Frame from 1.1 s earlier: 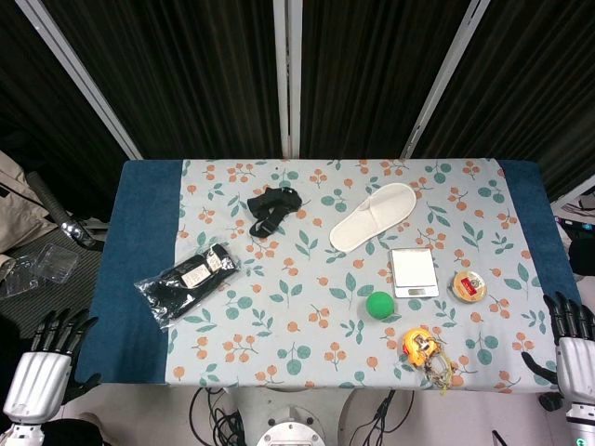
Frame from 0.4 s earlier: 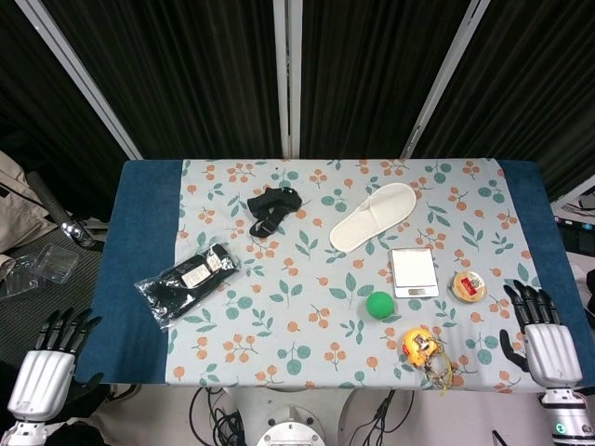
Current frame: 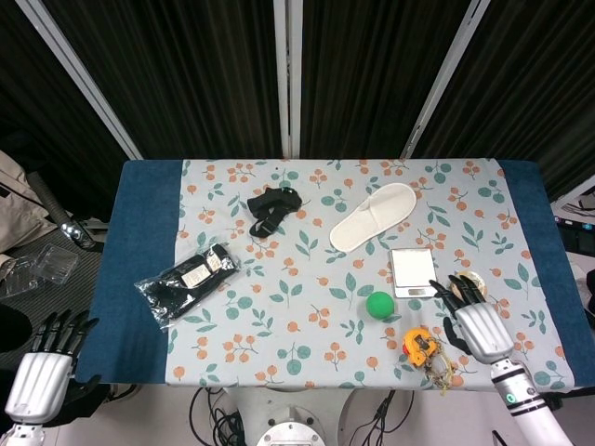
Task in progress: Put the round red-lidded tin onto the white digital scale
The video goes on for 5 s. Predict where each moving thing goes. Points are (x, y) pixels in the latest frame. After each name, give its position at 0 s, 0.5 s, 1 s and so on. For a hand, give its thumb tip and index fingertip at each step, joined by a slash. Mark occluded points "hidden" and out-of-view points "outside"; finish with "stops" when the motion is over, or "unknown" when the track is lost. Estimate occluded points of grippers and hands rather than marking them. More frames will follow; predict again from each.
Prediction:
round red-lidded tin: (469, 287) (469, 287) (469, 287) (469, 287) (469, 287) (469, 287) hidden (469, 287) (469, 287) (466, 281) (443, 264)
right robot hand: (446, 318)/(430, 281) (416, 309)/(398, 276) (416, 308)/(393, 275) (414, 307)/(391, 275) (410, 307)/(388, 275) (412, 307)/(390, 275) (443, 300)/(436, 254) (465, 313)/(463, 260) (462, 306)/(461, 260) (459, 298)/(457, 262) (438, 280)/(434, 244)

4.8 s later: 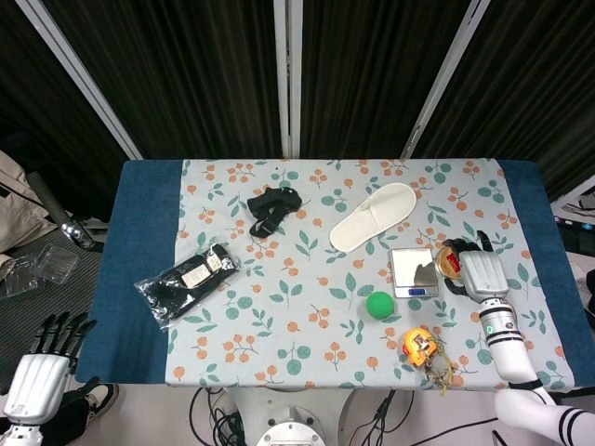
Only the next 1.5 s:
round red-lidded tin: (452, 263) (431, 265) (416, 261) (410, 256)
right robot hand: (445, 279)/(443, 242) (427, 282)/(421, 246) (427, 291)/(424, 237) (513, 329)/(540, 271)

